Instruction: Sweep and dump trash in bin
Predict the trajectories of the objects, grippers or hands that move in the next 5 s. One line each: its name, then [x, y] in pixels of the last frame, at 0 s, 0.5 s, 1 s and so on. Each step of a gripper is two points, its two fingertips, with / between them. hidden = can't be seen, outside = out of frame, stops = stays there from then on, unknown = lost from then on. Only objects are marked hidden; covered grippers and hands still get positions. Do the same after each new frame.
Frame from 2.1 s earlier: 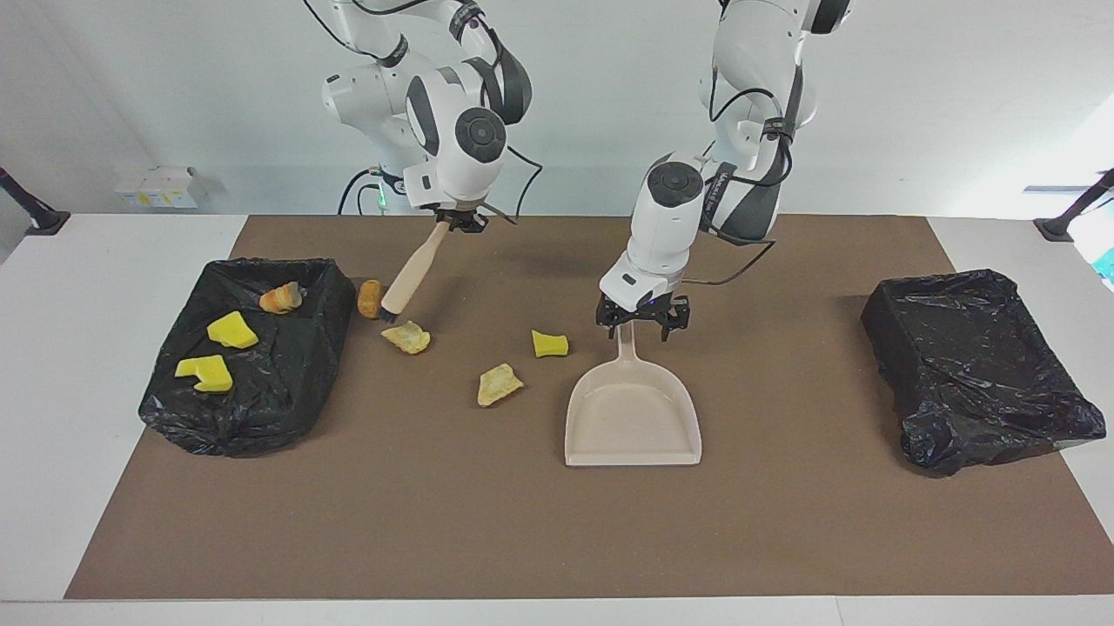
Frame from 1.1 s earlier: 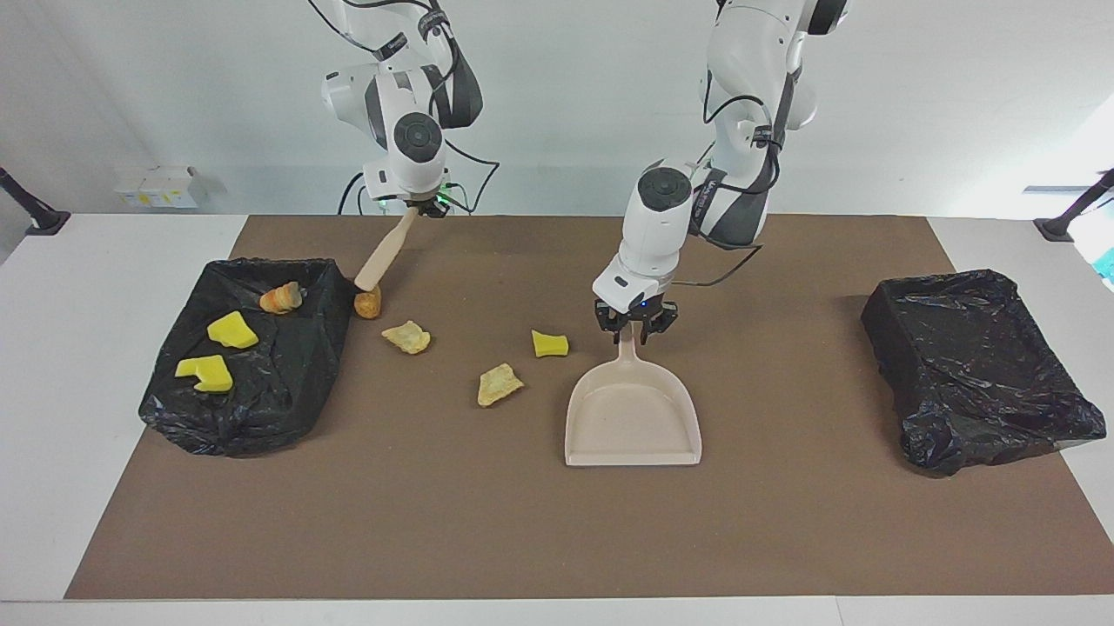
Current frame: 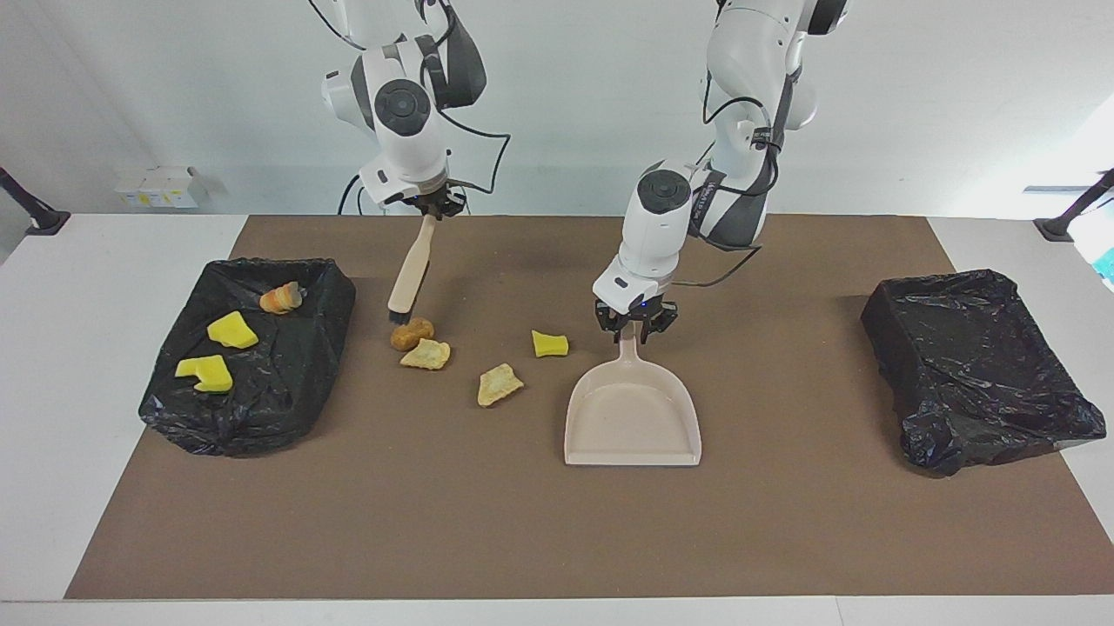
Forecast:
beige hand brush: [413, 271] [366, 288] [386, 309] [417, 316] [426, 315] [414, 318] [429, 321] [458, 323] [516, 319] [568, 314] [572, 314]
beige dustpan: [632, 409] [627, 410] [637, 415] [640, 408] [637, 389] [651, 372] [648, 356] [640, 342] stops
brown bread nugget: [413, 332] [413, 332] [422, 331] [445, 328] [453, 328] [453, 329] [462, 328] [481, 327] [537, 324] [591, 319] [625, 317]
pale bread piece: [425, 355] [425, 355] [432, 355] [452, 354] [465, 356] [465, 356] [471, 356] [486, 356] [541, 355] [594, 352] [615, 350]
pale bread piece: [500, 384] [500, 384] [500, 384] [500, 384] [500, 384] [500, 384] [500, 384] [500, 385] [516, 386] [533, 386] [533, 386]
yellow and green sponge piece: [550, 344] [550, 344] [550, 344] [550, 344] [550, 344] [550, 344] [550, 344] [550, 344] [574, 337] [610, 330] [658, 341]
robot's left gripper: [615, 341]/[641, 342] [621, 342]/[637, 343] [659, 346]/[674, 351] [682, 346]/[695, 355] [695, 342]/[704, 354] [717, 341]/[723, 354] [719, 322]/[724, 335] [698, 305]/[705, 317] stops
robot's right gripper: [428, 213]/[441, 216] [377, 232]/[390, 234] [385, 264]/[398, 264] [410, 266]/[423, 265] [422, 261]/[434, 260] [412, 264]/[424, 264] [428, 268]/[440, 269] [461, 270]/[473, 271] [503, 268]/[515, 269] [570, 263]/[582, 262] [579, 257]/[591, 258]

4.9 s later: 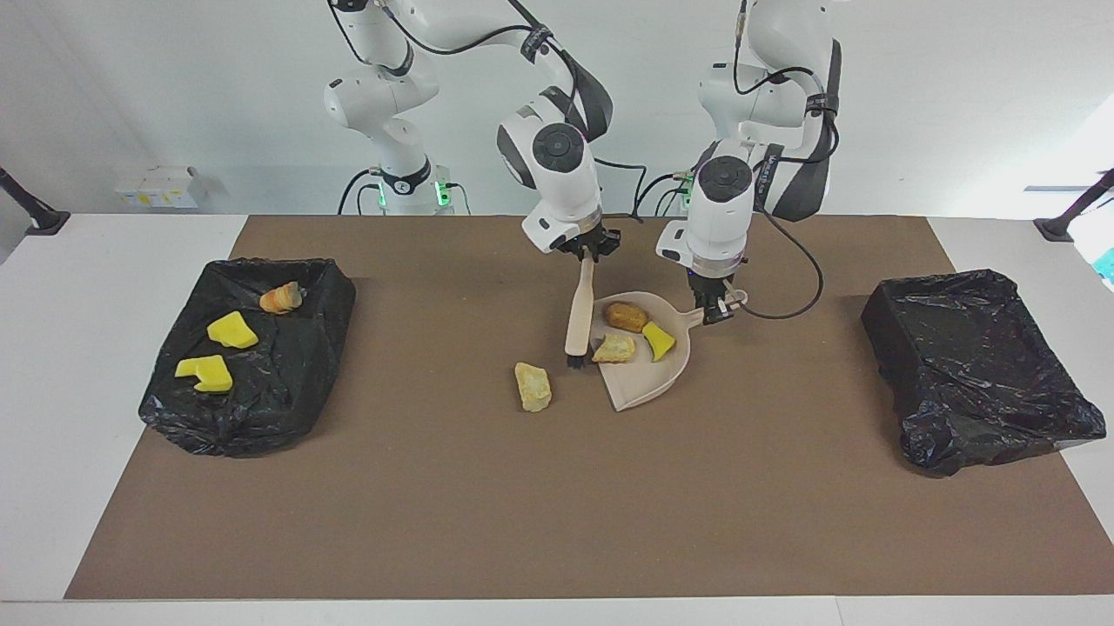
beige hand brush: [581, 311] [511, 333] [512, 355] [577, 341] [585, 338] [554, 306] [566, 281] [588, 262] [582, 258] stops
beige dustpan: [641, 343] [644, 348] [644, 348] [644, 348] [644, 349] [647, 352] [692, 358] [750, 363] [849, 346] [938, 336] [1002, 335]
brown bread nugget: [625, 317] [628, 320] [628, 320] [629, 319] [630, 317] [633, 319] [678, 322] [736, 325] [829, 309] [908, 300] [964, 297]
pale bread piece: [614, 349] [618, 355] [620, 353] [636, 346] [658, 337] [661, 340] [706, 346] [764, 352] [865, 336] [955, 323] [1015, 318]
pale bread piece: [533, 386] [533, 386] [554, 378] [605, 360] [634, 348] [636, 350] [679, 354] [734, 358] [830, 343] [918, 333] [966, 335]
yellow and green sponge piece: [658, 341] [661, 344] [661, 344] [663, 346] [667, 348] [669, 350] [714, 358] [771, 366] [872, 351] [963, 339] [1029, 334]
robot's left gripper: [700, 311]/[707, 323] [704, 314]/[711, 326] [704, 315]/[711, 326] [704, 315]/[711, 327] [704, 316]/[712, 327] [705, 317]/[712, 329] [748, 334]/[753, 347] [825, 340]/[831, 354] [934, 324]/[942, 338] [1032, 301]/[1044, 314] [1090, 294]/[1104, 307]
robot's right gripper: [584, 259]/[596, 260] [515, 277]/[528, 278] [485, 311]/[498, 310] [568, 286]/[579, 283] [571, 288]/[583, 286] [535, 257]/[548, 256] [565, 211]/[578, 211] [579, 218]/[591, 219] [566, 217]/[597, 218] [537, 200]/[584, 202] [472, 196]/[526, 190]

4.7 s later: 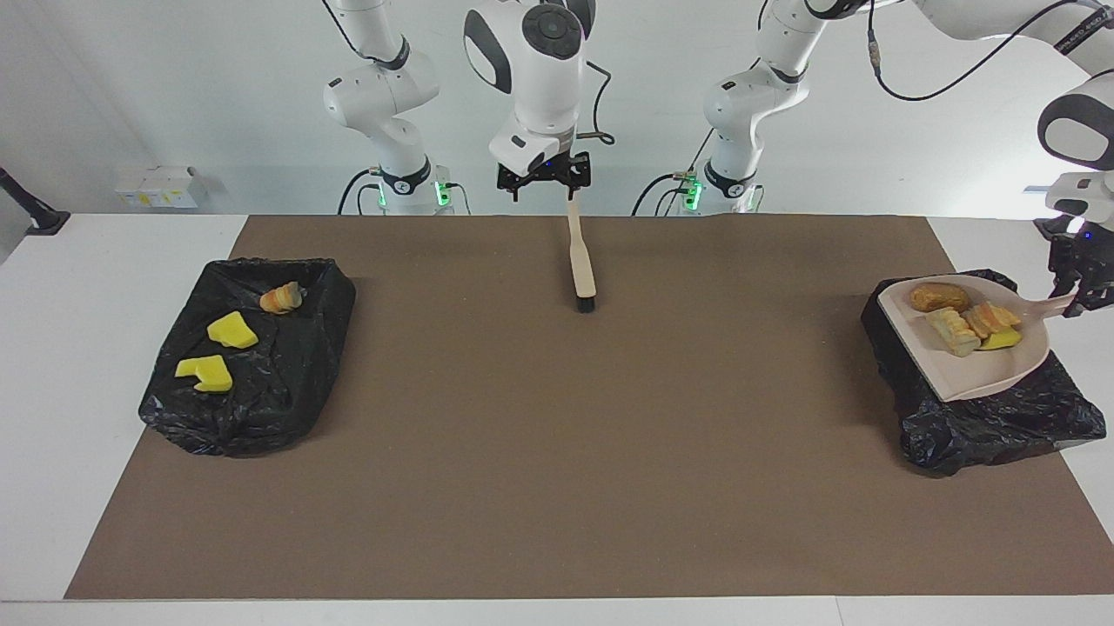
beige dustpan: [973, 334] [1024, 336] [1054, 338] [1073, 343] [1076, 336] [1072, 324] [1060, 317] [1053, 319] [1057, 320] [1065, 317] [1046, 323]
brown bread nugget: [938, 297] [983, 297] [985, 308] [946, 322] [933, 327] stops
pale bread piece: [990, 318] [1033, 318] [1011, 331] [983, 354] [973, 362] stops
pale bread piece: [954, 330] [974, 339] [935, 365] stops
yellow and green sponge piece: [999, 336] [1052, 332] [1053, 336] [1045, 350] [1038, 348] [1031, 338] [1018, 332] [1006, 336] [994, 343] [993, 343] hidden
robot's left gripper: [1059, 298]/[1071, 311] outside outside outside outside outside outside outside outside outside outside
robot's right gripper: [518, 198]/[568, 197] [409, 203]/[467, 196] [289, 212]/[355, 207] [209, 218]/[278, 211] [237, 215]/[301, 215] [239, 212]/[303, 213] [242, 212]/[305, 213] [241, 212]/[304, 213] [250, 211]/[315, 211] stops

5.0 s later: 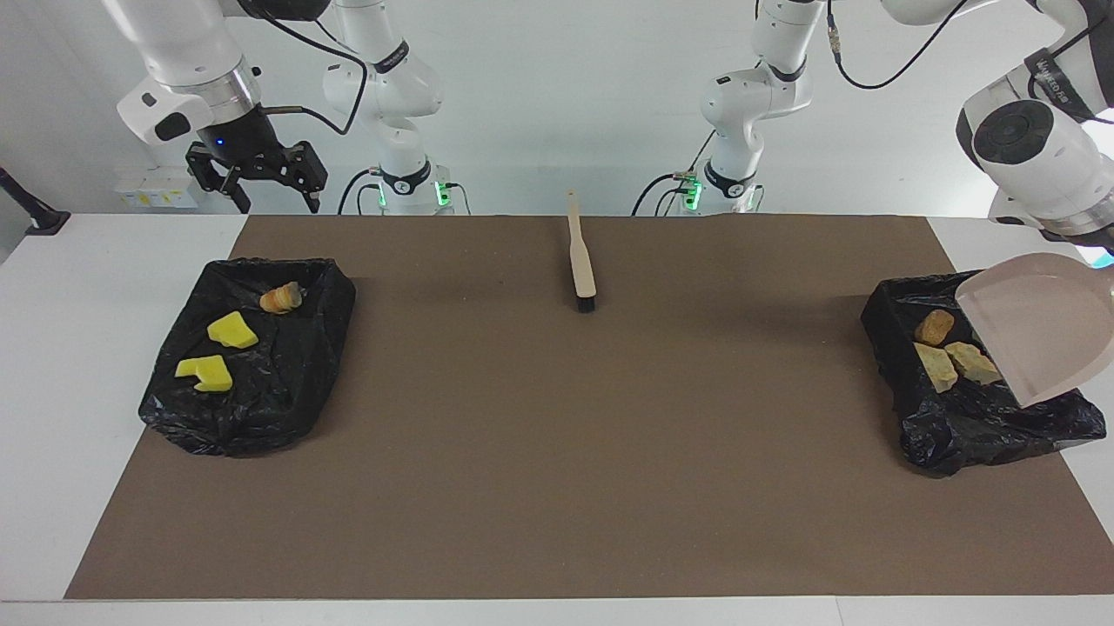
beige dustpan: [1046, 323] [960, 351] [900, 371] [840, 384] [759, 384] [688, 392] [641, 407] [602, 412] [587, 421] [597, 432] [611, 438]
robot's left gripper: outside [1047, 287]/[1062, 300] [970, 305]/[986, 316] [875, 308]/[893, 315] [776, 307]/[794, 311] [692, 315]/[709, 318] [632, 333]/[649, 334] [598, 340]/[614, 341] [575, 350]/[591, 351] [585, 363]/[600, 363] [595, 368]/[611, 368]

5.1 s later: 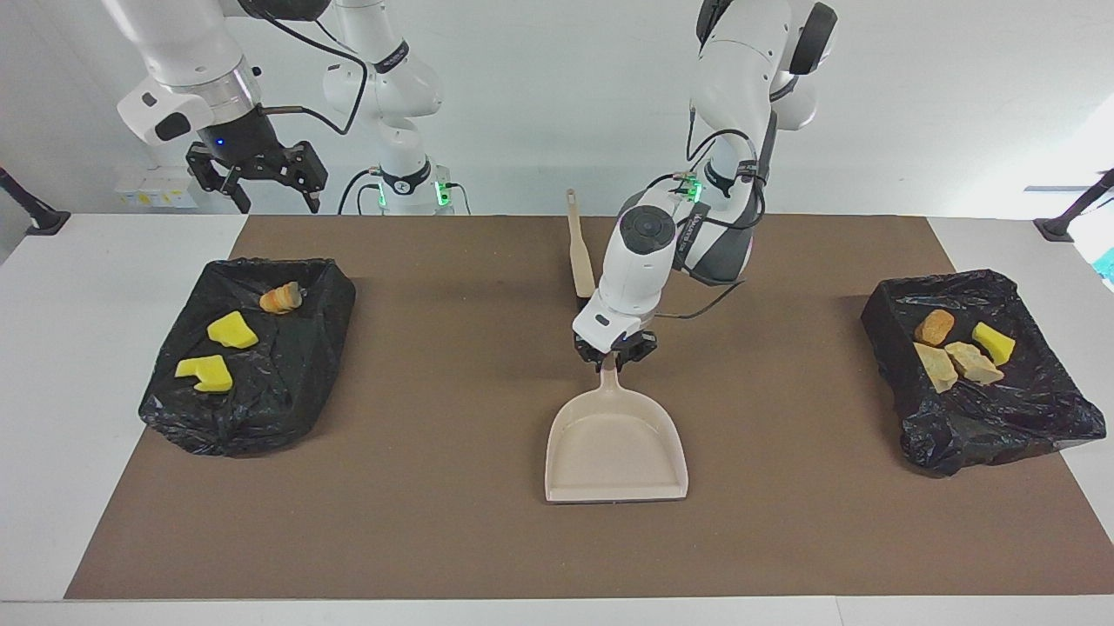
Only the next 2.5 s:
robot's left gripper: [598, 370]/[615, 370] [607, 363]/[652, 361] [704, 328]/[759, 325] [782, 267]/[840, 269] [810, 232]/[870, 233] [823, 233]/[883, 233]

